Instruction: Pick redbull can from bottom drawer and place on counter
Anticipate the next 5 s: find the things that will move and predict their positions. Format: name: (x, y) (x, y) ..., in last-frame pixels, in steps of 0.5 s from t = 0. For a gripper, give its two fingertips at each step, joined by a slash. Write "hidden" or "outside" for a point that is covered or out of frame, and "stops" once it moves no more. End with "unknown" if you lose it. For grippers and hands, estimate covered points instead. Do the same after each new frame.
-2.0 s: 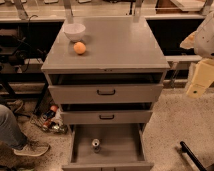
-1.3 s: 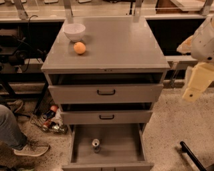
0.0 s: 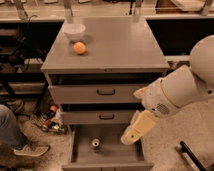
robot gripper: (123, 142)/(134, 94) (112, 157)/(124, 113) (97, 170)/(111, 132) (97, 169)/(111, 131) (98, 169)/(112, 131) (100, 164)/(114, 131) (103, 158)/(117, 129) (102, 156)/(116, 131) (101, 157)/(115, 133) (100, 159)/(114, 134) (99, 159)/(112, 135)

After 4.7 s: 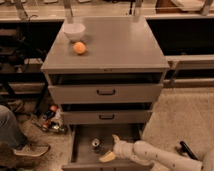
blue and silver Red Bull can: (96, 146) (96, 146) (96, 146) (96, 146) (96, 146) (96, 146) (96, 146) (100, 145) (108, 144) (116, 141) (119, 138)
robot gripper: (100, 160)/(113, 135) (98, 158)/(112, 135) (96, 157)/(109, 134) (94, 156)/(107, 134) (92, 154)/(104, 133) (91, 152)/(101, 134) (91, 146)/(95, 138) (95, 145)/(98, 138) (102, 144)/(106, 136) (110, 140)/(114, 133) (114, 138)/(118, 130)

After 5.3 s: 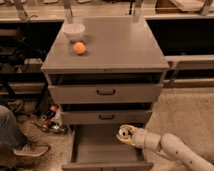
blue and silver Red Bull can: (123, 135) (128, 130) (132, 126) (142, 120) (155, 112) (165, 103) (177, 88) (185, 75) (185, 74) (178, 55) (171, 36)
robot gripper: (117, 135)/(121, 127) (122, 131)/(126, 121) (126, 128)/(130, 118) (135, 123)/(139, 113) (145, 118)/(148, 107) (153, 110)/(156, 100) (164, 96)/(167, 85) (171, 83)/(174, 73) (170, 82)/(174, 72) (166, 66)/(167, 57) (161, 49)/(159, 42)

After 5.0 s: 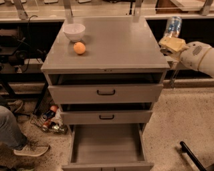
blue and silver Red Bull can: (171, 36) (160, 31) (147, 31) (141, 33) (138, 33) (130, 38) (118, 45) (116, 47) (117, 47) (118, 47) (121, 43)
robot gripper: (161, 49)/(159, 42) (153, 43)/(152, 41) (142, 40)/(141, 42) (138, 41)/(137, 44) (135, 41)/(134, 45) (129, 45)/(128, 50) (122, 50)/(120, 57) (121, 50)/(120, 58) (122, 50)/(120, 57) (124, 47)/(120, 58) (128, 39)/(119, 60)

